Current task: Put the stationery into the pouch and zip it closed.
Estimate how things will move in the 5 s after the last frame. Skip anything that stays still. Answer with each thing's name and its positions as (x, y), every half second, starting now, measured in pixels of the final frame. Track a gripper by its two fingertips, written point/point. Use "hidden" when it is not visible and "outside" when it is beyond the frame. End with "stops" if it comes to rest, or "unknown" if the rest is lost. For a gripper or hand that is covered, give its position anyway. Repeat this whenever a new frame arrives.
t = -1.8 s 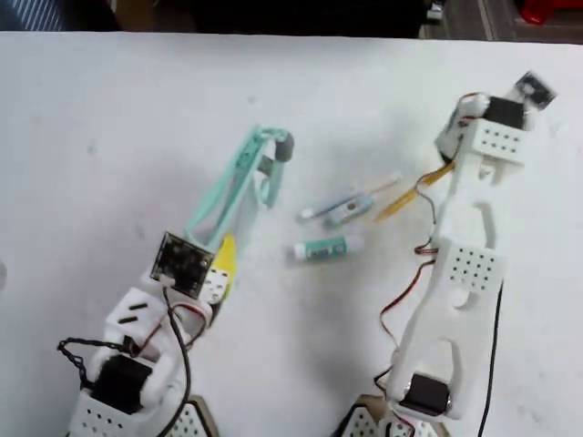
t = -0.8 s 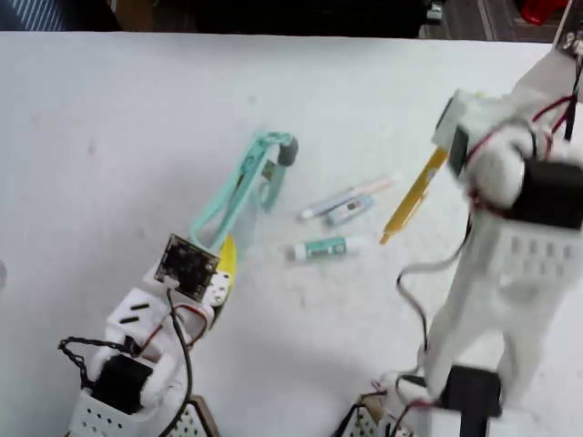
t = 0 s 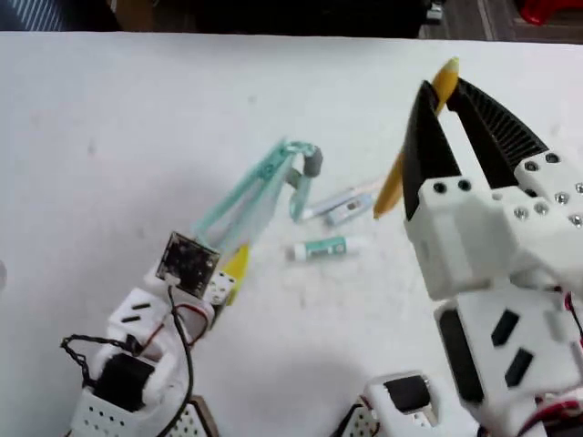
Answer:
yellow pen: (416, 138) (372, 135) (315, 123) (275, 137) (248, 171) (221, 205) (239, 206) hidden hidden hidden hidden
right gripper: (425, 81)/(456, 78) (381, 77)/(410, 74) (316, 65)/(343, 59) (268, 91)/(292, 83) (234, 144)/(254, 136) (200, 197)/(216, 188) (240, 194)/(254, 187) (241, 192)/(271, 171) (341, 154)/(371, 147) (377, 164)/(404, 170) (371, 174)/(393, 185)

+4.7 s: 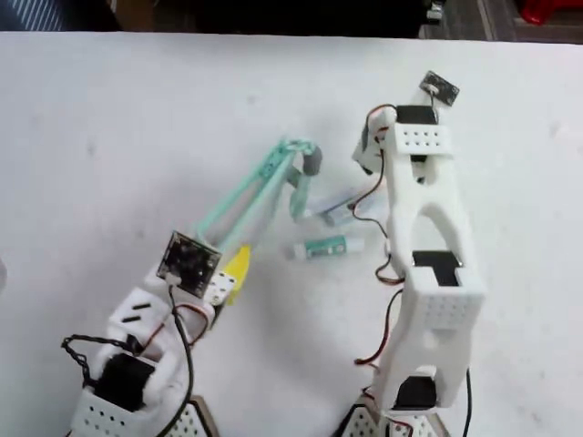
pale blue and pink pen: (350, 197) (351, 197) (352, 198) (353, 200) (355, 204) (358, 208) (378, 175) (403, 129) (406, 130) (382, 132) (321, 136)
light blue correction tape: (350, 209) (350, 211) (351, 212) (353, 214) (357, 218) (361, 223) (363, 225) (363, 225) (363, 225) (363, 225) hidden
green and white glue stick: (327, 247) (327, 247) (327, 247) (327, 248) (328, 251) (329, 255) (329, 259) stops
right gripper: (370, 173)/(394, 183) (372, 175)/(392, 186) (373, 176)/(389, 187) (374, 177)/(387, 186) (375, 180)/(387, 188) (376, 183)/(387, 190) (397, 147)/(408, 154) (425, 97)/(441, 103) (429, 92)/(462, 100) (402, 89)/(443, 96) (327, 87)/(362, 89)

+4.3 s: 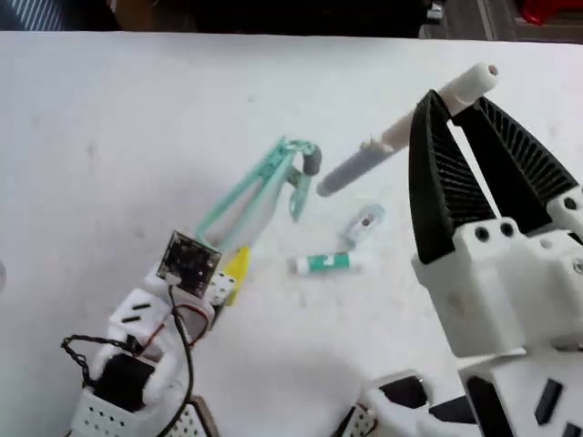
pale blue and pink pen: (407, 130) (345, 134) (284, 138) (234, 141) hidden hidden hidden hidden hidden hidden hidden
right gripper: (432, 89)/(475, 98) (357, 88)/(394, 91) (282, 86)/(313, 85) (223, 93)/(249, 87) (225, 137)/(254, 125) (228, 180)/(260, 164) (298, 167)/(328, 157) (368, 154)/(396, 151) (359, 180)/(387, 179) (343, 198)/(370, 198) (349, 201)/(375, 204)

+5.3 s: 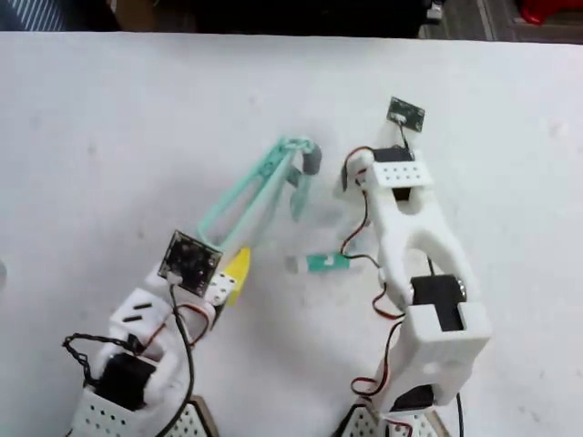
translucent pouch with teal zipper: (251, 205) (252, 205) (253, 205) (253, 206) (253, 206) (242, 203) (242, 203) (258, 213) (271, 223) (268, 223) (272, 226)
light blue correction tape: (363, 225) (363, 225) (364, 226) (365, 227) (366, 227) (392, 198) (437, 126) (355, 126) (241, 135) (246, 166) (253, 177)
left gripper: (239, 241)/(249, 248) (239, 241)/(249, 247) (239, 241)/(249, 247) (240, 241)/(250, 247) (240, 241)/(250, 247) (232, 243)/(245, 250) (233, 243)/(246, 251) (243, 249)/(254, 257) (257, 257)/(269, 266) stops
right gripper: (355, 202)/(382, 208) (359, 205)/(383, 212) (363, 208)/(385, 217) (366, 211)/(386, 222) (368, 212)/(385, 222) (394, 179)/(411, 188) (429, 98)/(455, 99) (346, 94)/(373, 82) (220, 115)/(242, 101) (226, 152)/(246, 137) (233, 164)/(253, 150)

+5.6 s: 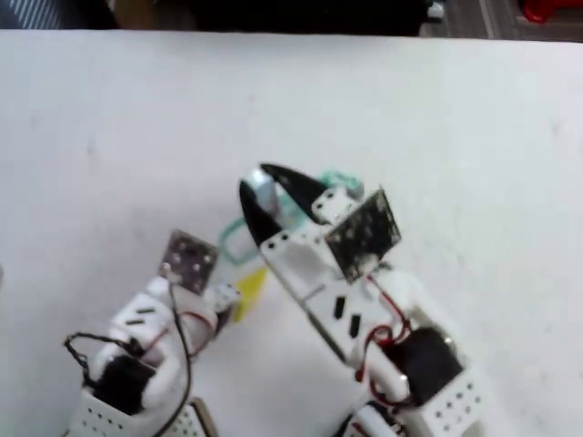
translucent pouch with teal zipper: (278, 229) (265, 218) (252, 207) (240, 196) stops
light blue correction tape: (262, 190) (241, 186) (219, 181) (198, 177) (206, 177) hidden hidden hidden hidden hidden hidden
left gripper: (256, 258)/(267, 267) (242, 253)/(253, 261) (227, 249)/(239, 256) (213, 245)/(225, 250) (218, 244)/(230, 250) (225, 243)/(238, 249) stops
right gripper: (242, 179)/(261, 165) (218, 174)/(237, 159) (193, 169)/(212, 153) (169, 164)/(187, 147) (183, 164)/(201, 149) (208, 156)/(240, 128) (240, 173)/(268, 147) (279, 220)/(301, 194) (318, 266)/(335, 242) (330, 277)/(342, 250) (331, 277)/(337, 249)

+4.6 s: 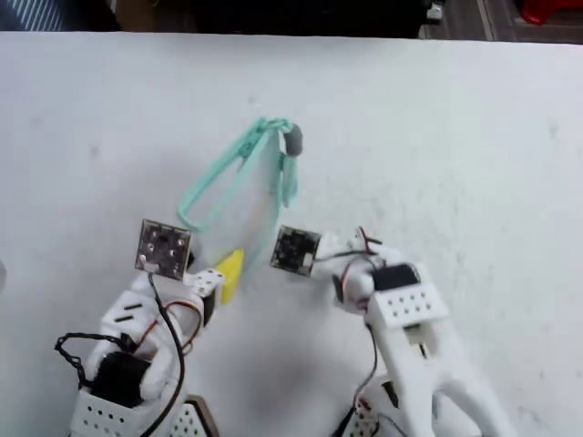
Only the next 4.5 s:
translucent pouch with teal zipper: (239, 197) (239, 197) (239, 197) (239, 197) (239, 197) (245, 201) (255, 207) stops
green and white glue stick: hidden (330, 264) (330, 264) (346, 251) (375, 223) hidden (304, 138) (232, 131) (227, 150) (230, 160)
left gripper: (229, 242)/(241, 249) (229, 242)/(241, 249) (230, 242)/(242, 249) (230, 242)/(242, 249) (230, 242)/(242, 249) (234, 244)/(247, 251) (241, 248)/(253, 255) stops
right gripper: (332, 277)/(343, 249) (331, 278)/(335, 249) (336, 277)/(338, 251) (355, 263)/(359, 244) (384, 237)/(393, 218) (354, 193)/(386, 177) (280, 147)/(326, 133) (219, 149)/(251, 136) (217, 167)/(246, 154) (218, 177)/(253, 157)

